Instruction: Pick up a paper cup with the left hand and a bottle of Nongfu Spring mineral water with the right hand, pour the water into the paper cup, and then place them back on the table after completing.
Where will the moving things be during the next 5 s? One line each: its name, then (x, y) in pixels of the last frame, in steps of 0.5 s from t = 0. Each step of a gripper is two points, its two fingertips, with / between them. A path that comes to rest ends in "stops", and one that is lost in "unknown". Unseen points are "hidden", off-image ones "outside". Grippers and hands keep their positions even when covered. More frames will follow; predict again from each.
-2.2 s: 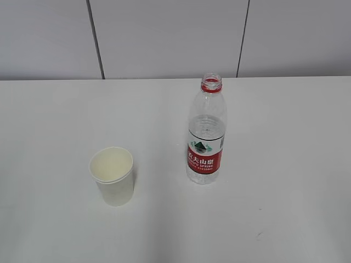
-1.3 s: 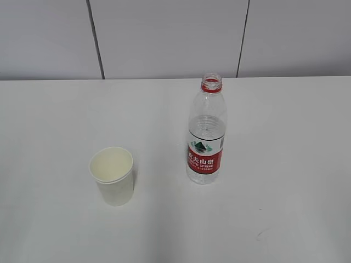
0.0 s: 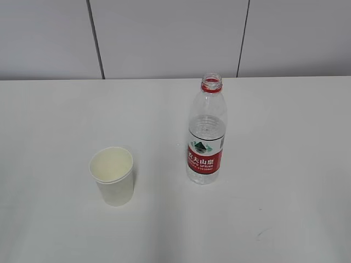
robot's left gripper: outside outside outside outside outside outside outside (19, 145)/(48, 156) (56, 163)/(82, 179) (85, 176)/(106, 196) (90, 179)/(110, 198)
robot's right gripper: outside outside outside outside outside outside (320, 124)/outside (297, 135)/(330, 122) (291, 140)/(323, 126) stops

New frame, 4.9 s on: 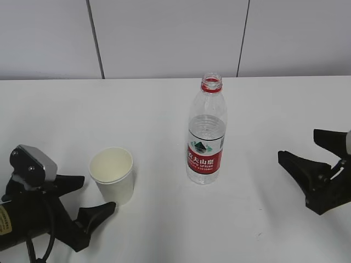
white paper cup: (112, 176) (112, 176) (112, 176) (112, 176) (112, 175) (112, 175) (112, 175) (112, 175) (115, 178) (120, 183) (126, 189)
clear water bottle with red label: (207, 131) (207, 131) (207, 131) (207, 131) (207, 131) (207, 131) (207, 131) (207, 128) (202, 124) (194, 118) (185, 113)
robot's left gripper: (88, 182)/(109, 201) (103, 163)/(122, 184) (106, 166)/(122, 185) (106, 166)/(121, 183) (106, 166)/(121, 182) (106, 166)/(120, 182) (106, 166)/(121, 181) (106, 166)/(121, 181) (106, 165)/(120, 180) (115, 172)/(127, 190) (122, 178)/(132, 197)
robot's right gripper: (290, 140)/(322, 125) (289, 140)/(322, 125) (282, 134)/(314, 117) (255, 135)/(281, 119) (240, 136)/(263, 121) (226, 141)/(245, 125) (206, 142)/(224, 126) (204, 135)/(221, 119) (206, 131)/(218, 121) (208, 121)/(220, 109) (196, 111)/(204, 93)

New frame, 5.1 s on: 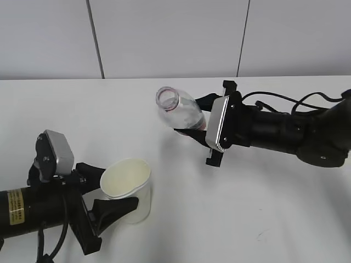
white paper cup: (127, 190) (131, 200) (133, 205) (134, 208) (134, 210) (135, 211) (135, 212) (134, 212) (134, 213) (134, 212) (129, 198)
clear water bottle with red label: (183, 111) (174, 118) (169, 122) (167, 123) (167, 124) (166, 125) (166, 123) (166, 123) (166, 123) (166, 122) (171, 109)
robot's left gripper: (123, 179)/(133, 199) (128, 191)/(136, 213) (129, 193)/(137, 216) (130, 196)/(137, 219) (131, 199)/(137, 223) (132, 199)/(137, 223) (131, 200)/(137, 224) (131, 200)/(137, 223) (132, 201)/(137, 224) (132, 202)/(137, 225) (129, 192)/(135, 213)
robot's right gripper: (191, 111)/(197, 93) (181, 114)/(184, 95) (185, 109)/(186, 91) (184, 105)/(184, 88) (185, 105)/(183, 88) (185, 104)/(183, 88) (184, 100)/(182, 85) (184, 100)/(182, 84) (184, 100)/(182, 84) (184, 99)/(182, 84) (183, 110)/(188, 92)

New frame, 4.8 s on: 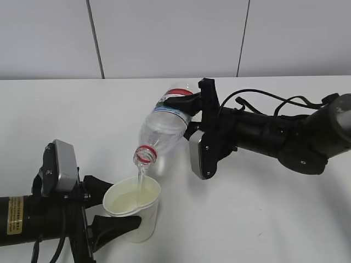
white paper cup: (133, 209) (123, 183) (111, 167) (113, 162) (118, 160) stops
clear water bottle with red label: (167, 121) (178, 94) (197, 107) (216, 123) (220, 129) (218, 130) stops
robot's left gripper: (130, 197)/(136, 218) (118, 173)/(128, 190) (105, 158)/(118, 172) (108, 151)/(121, 163) (114, 151)/(127, 164) (112, 151)/(129, 169) (87, 167)/(107, 184) (37, 155)/(64, 164) (20, 149)/(45, 155) (23, 133)/(47, 136) (14, 98)/(38, 100)
robot's right gripper: (184, 105)/(184, 88) (185, 95)/(197, 81) (199, 115)/(212, 106) (216, 132)/(231, 126) (216, 133)/(232, 127) (211, 138)/(237, 125) (236, 169)/(265, 159) (279, 158)/(311, 156) (291, 135)/(323, 135) (300, 125)/(330, 128) (291, 123)/(320, 125)

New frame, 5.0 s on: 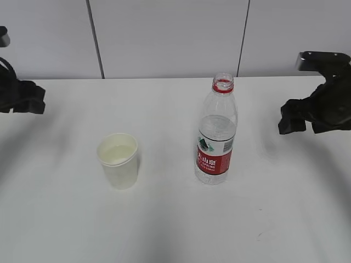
robot's left gripper: (16, 101)/(39, 103) (1, 102)/(26, 104) outside/(5, 117) outside outside outside outside stops
robot's right gripper: (292, 123)/(320, 125) (295, 129)/(324, 130) (319, 149)/(350, 146) (334, 140)/outside outside outside outside outside stops

